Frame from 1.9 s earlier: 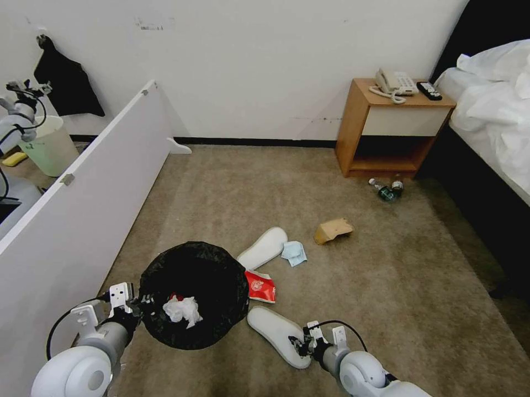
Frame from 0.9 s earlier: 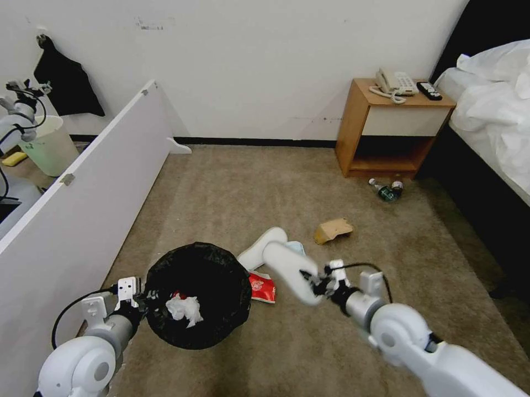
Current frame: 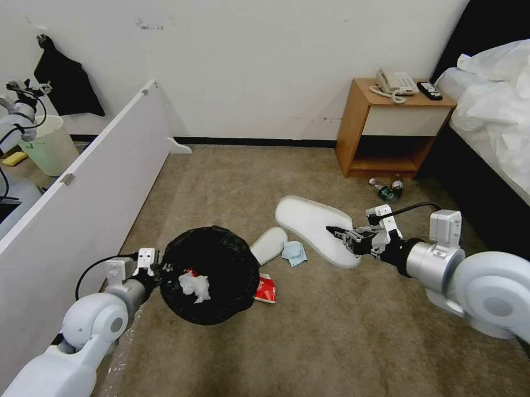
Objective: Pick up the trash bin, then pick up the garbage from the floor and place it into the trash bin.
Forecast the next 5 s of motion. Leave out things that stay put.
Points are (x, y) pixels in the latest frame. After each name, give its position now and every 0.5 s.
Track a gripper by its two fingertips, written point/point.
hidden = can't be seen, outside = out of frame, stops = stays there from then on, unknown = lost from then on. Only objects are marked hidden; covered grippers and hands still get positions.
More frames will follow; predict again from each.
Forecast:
trash bin with black liner: (210, 275) (241, 280) (257, 286) (259, 293) (265, 300) (264, 300) (255, 292) (254, 291) (253, 291) (255, 293) (257, 296)
white slipper: (317, 231) (313, 270) (311, 288) (309, 291) (304, 293) (298, 297) (294, 299) (291, 298) (287, 297) (283, 298) (279, 299)
robot's left gripper: (178, 259)/(179, 259) (212, 254)/(213, 254) (231, 257)/(231, 257) (226, 265)/(226, 265) (236, 271)/(237, 271) (235, 273)/(235, 273) (223, 263)/(223, 263) (220, 259)/(220, 259) (224, 264)/(225, 264) stops
robot's right gripper: (332, 230)/(330, 230) (324, 267)/(322, 268) (325, 283)/(323, 283) (323, 285)/(321, 285) (316, 287)/(314, 287) (311, 291)/(309, 290) (307, 295)/(305, 295) (305, 293)/(304, 292) (298, 292)/(297, 291) (295, 293)/(293, 293) (292, 296)/(290, 295)

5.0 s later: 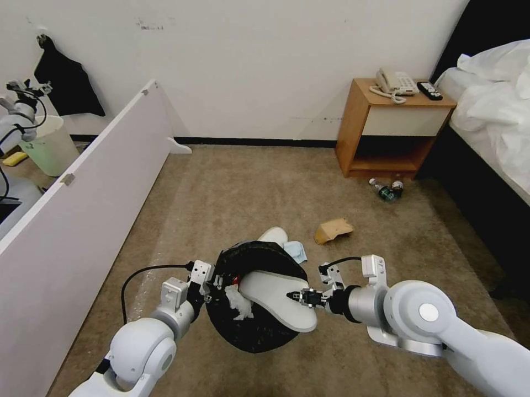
trash bin with black liner: (257, 296) (259, 304) (263, 304) (260, 304) (260, 305) (266, 307) (269, 304) (273, 302) (278, 305) (282, 305) (254, 318)
white slipper: (279, 299) (272, 303) (266, 302) (267, 305) (276, 312) (282, 315) (287, 312) (290, 309) (294, 311) (296, 310) (258, 330)
robot's left gripper: (224, 267)/(225, 268) (226, 272)/(226, 272) (228, 272)/(228, 272) (223, 271)/(224, 271) (224, 275)/(224, 275) (223, 279)/(223, 279) (224, 282)/(224, 282) (227, 289)/(227, 289) (230, 297)/(230, 297) (232, 303)/(232, 303) (195, 326)/(196, 326)
robot's right gripper: (292, 296)/(290, 295) (281, 298)/(278, 298) (272, 297)/(269, 297) (273, 299)/(265, 298) (296, 306)/(271, 303) (300, 305)/(269, 301) (302, 295)/(272, 291) (304, 285)/(274, 280) (308, 283)/(278, 279) (305, 271)/(276, 270) (313, 219)/(288, 213)

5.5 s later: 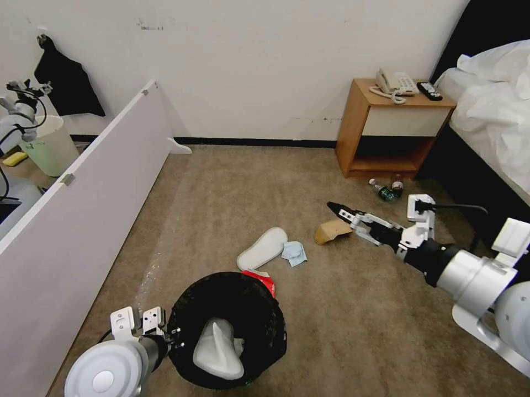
trash bin with black liner: (227, 330) (226, 323) (225, 317) (217, 297) (209, 277) (201, 260) stops
white slipper: (219, 349) (219, 342) (219, 335) (210, 316) (202, 297) (193, 279) stops
robot's left gripper: (182, 334)/(182, 334) (179, 338)/(179, 338) (182, 327)/(183, 327) (177, 325)/(178, 325) (166, 285)/(166, 284) (159, 262)/(160, 262) stops
robot's right gripper: (361, 214)/(336, 205) (388, 213)/(362, 203) (416, 241)/(385, 232) (426, 264)/(390, 258) (423, 249)/(383, 250) (421, 244)/(379, 248) (422, 250)/(380, 252) stops

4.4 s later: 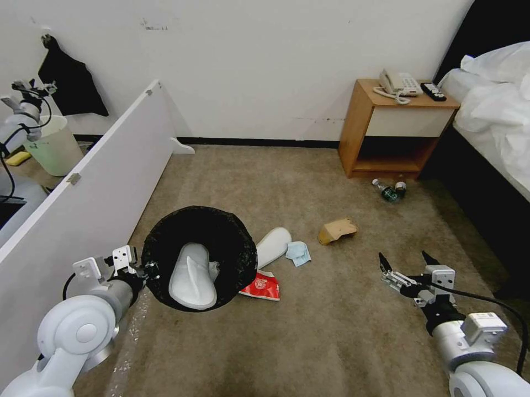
red paper wrapper: (260, 285) (263, 285) (265, 285) (265, 285) (265, 286) (265, 295) (266, 312) (267, 324) (268, 337) (269, 351) (269, 360)
robot's right gripper: (423, 254)/(381, 255) (422, 254)/(381, 254) (422, 254)/(381, 255) (421, 253)/(380, 254) (421, 254)/(379, 254) (422, 254)/(380, 254) (421, 254)/(380, 254) (420, 255)/(379, 255) (416, 256)/(376, 256) (416, 256)/(376, 256) (408, 261)/(368, 265)

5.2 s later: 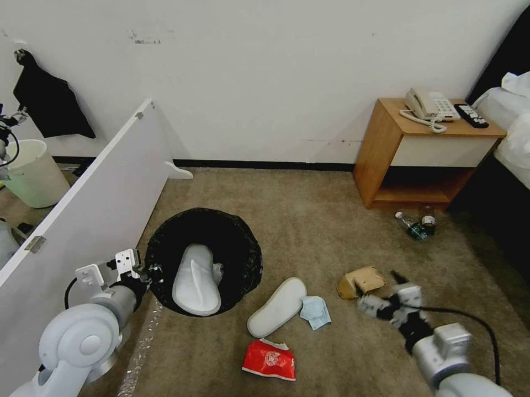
trash bin with black liner: (204, 262) (202, 263) (200, 264) (196, 264) (193, 262) (187, 260) (181, 257) stops
white slipper: (196, 280) (195, 281) (194, 282) (191, 281) (188, 280) (182, 277) (176, 275) stops
robot's left gripper: (162, 262)/(162, 262) (160, 263)/(160, 263) (156, 264)/(156, 264) (153, 265)/(153, 265) (151, 264)/(152, 264) (145, 261)/(145, 261) (137, 259)/(137, 259) stops
robot's right gripper: (386, 281)/(350, 291) (361, 296)/(330, 311) (338, 306)/(310, 319) (321, 321)/(294, 335) (310, 318)/(285, 337) (270, 311)/(246, 333) (252, 320)/(229, 349) (260, 326)/(238, 354) (269, 332)/(247, 360) (282, 343)/(260, 368) (291, 343)/(270, 365)

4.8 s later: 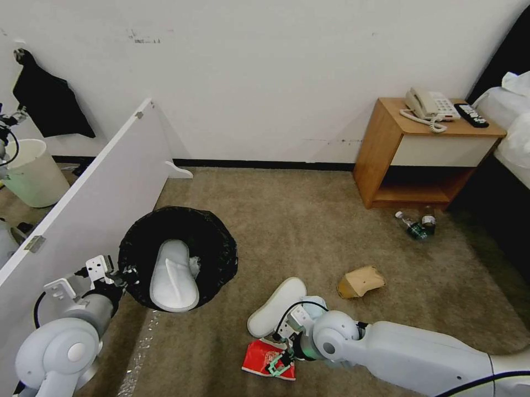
trash bin with black liner: (178, 259) (179, 258) (176, 258) (176, 258) (175, 257) (174, 256) (172, 257) stops
red paper wrapper: (269, 360) (269, 360) (269, 360) (270, 358) (271, 355) (271, 354) (266, 357) (262, 361) (262, 361) (263, 355) (263, 350)
robot's left gripper: (136, 262)/(137, 262) (137, 262)/(137, 262) (135, 262)/(135, 262) (135, 263)/(135, 263) (135, 262)/(135, 262) (134, 261)/(134, 261) (131, 262)/(131, 262) (127, 263)/(127, 262) stops
robot's right gripper: (289, 344)/(267, 368) (291, 338)/(270, 361) (295, 342)/(275, 365) (296, 341)/(276, 363) (293, 328)/(274, 350) (285, 318)/(267, 341) (276, 316)/(258, 340) (274, 322)/(256, 346) (270, 325)/(253, 349) (264, 332)/(256, 343) (258, 335)/(258, 335)

